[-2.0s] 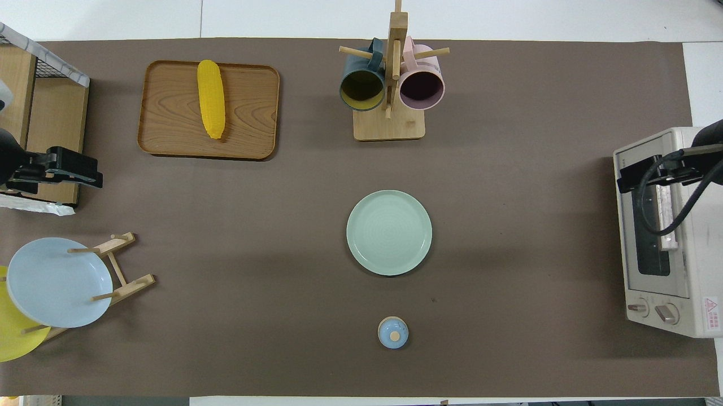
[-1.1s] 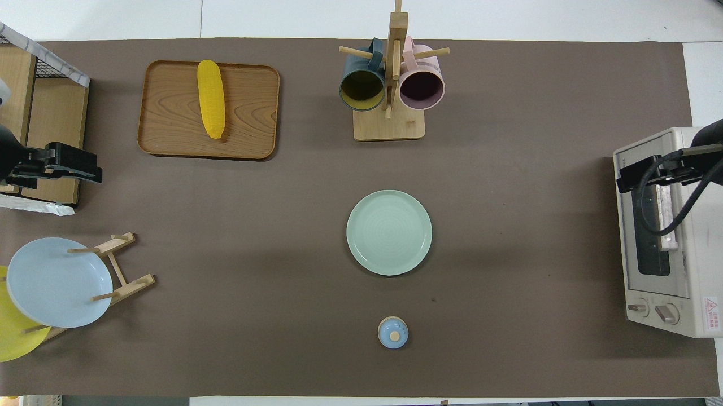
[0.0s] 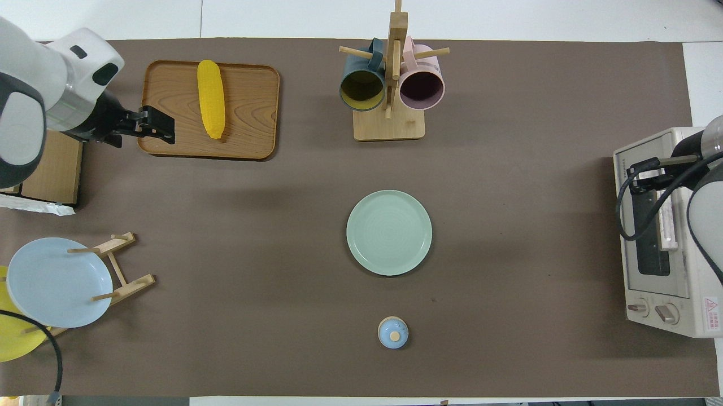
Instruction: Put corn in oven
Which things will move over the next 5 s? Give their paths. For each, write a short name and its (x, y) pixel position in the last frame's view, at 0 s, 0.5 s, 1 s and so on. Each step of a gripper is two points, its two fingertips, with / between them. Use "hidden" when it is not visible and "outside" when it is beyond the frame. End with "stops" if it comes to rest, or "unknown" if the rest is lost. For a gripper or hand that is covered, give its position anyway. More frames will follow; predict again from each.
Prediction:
yellow corn cob: (211, 99) (211, 99) (211, 99) (211, 99) (211, 99) (211, 99) (211, 98) (211, 95) (265, 147) (346, 213) (379, 231)
oven door with glass window: (652, 214) (652, 214) (652, 214) (650, 214) (625, 216) (604, 218) (589, 221) stops
robot's left gripper: (171, 134)/(122, 138) (198, 116)/(154, 120) (213, 99)/(173, 103) (221, 94)/(184, 99) (223, 85)/(186, 90) (225, 86)/(189, 89) (220, 87)/(198, 89) (219, 80)/(195, 84) (275, 129)/(249, 135) (354, 188)/(329, 194) (398, 219)/(374, 223)
robot's right gripper: (636, 189)/(636, 189) (665, 202)/(664, 202) (668, 205)/(668, 205) (666, 206)/(666, 206) (616, 208)/(615, 208) (572, 209)/(572, 209) (545, 212)/(545, 212) (539, 213)/(539, 213) (507, 206)/(505, 206) (556, 195)/(538, 192) (611, 193)/(571, 190)

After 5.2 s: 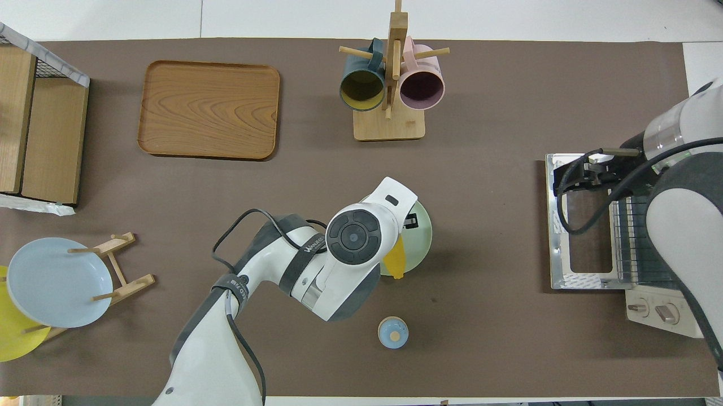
yellow corn cob: (391, 237) (388, 233) (385, 232) (385, 232) (385, 232) (385, 232) (391, 227) (440, 202) (565, 193) (657, 200) hidden
pale green plate: (389, 232) (389, 232) (389, 232) (389, 232) (389, 232) (388, 232) (392, 229) (424, 204) hidden (648, 201) hidden
robot's left gripper: (399, 219)/(375, 223) (401, 214)/(362, 222) (310, 175)/(265, 186) (170, 154)/(119, 164) (114, 174)/(57, 182) (112, 176)/(55, 184) (110, 177)/(52, 185) (107, 176)/(47, 183) (114, 164)/(56, 171) (104, 164)/(43, 172) (103, 166)/(43, 173)
robot's right gripper: (611, 194)/(558, 190) (605, 194)/(549, 192) (591, 194)/(536, 194) (429, 203)/(379, 204) (360, 228)/(318, 228) (355, 234)/(327, 235) (351, 239)/(347, 239) (388, 207)/(387, 207) (504, 193)/(502, 193) (591, 196)/(590, 196) (627, 202)/(625, 202)

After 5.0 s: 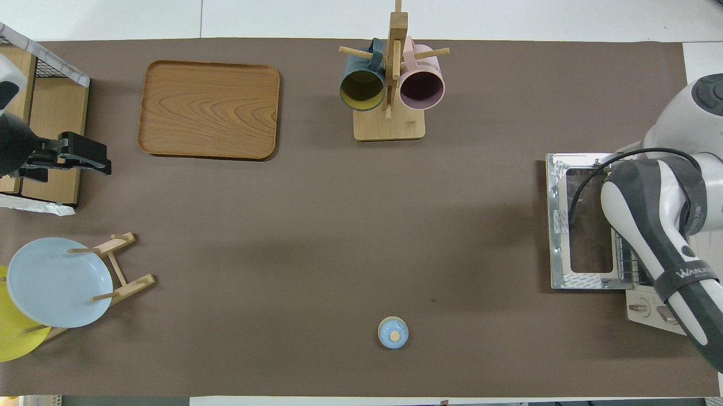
oven door with glass window: (585, 221) (585, 221) (585, 221) (585, 221) (585, 221) (595, 219) (628, 216) (652, 214) stops
robot's right gripper: (628, 201)/(627, 201) (621, 213)/(615, 214) (605, 207)/(567, 211) (553, 208)/(538, 209) (533, 217)/(533, 217) (550, 215)/(549, 216) (658, 205)/(657, 205) (681, 200)/(681, 200) (694, 195)/(663, 202) (709, 189)/(650, 200) (693, 176)/(633, 189)

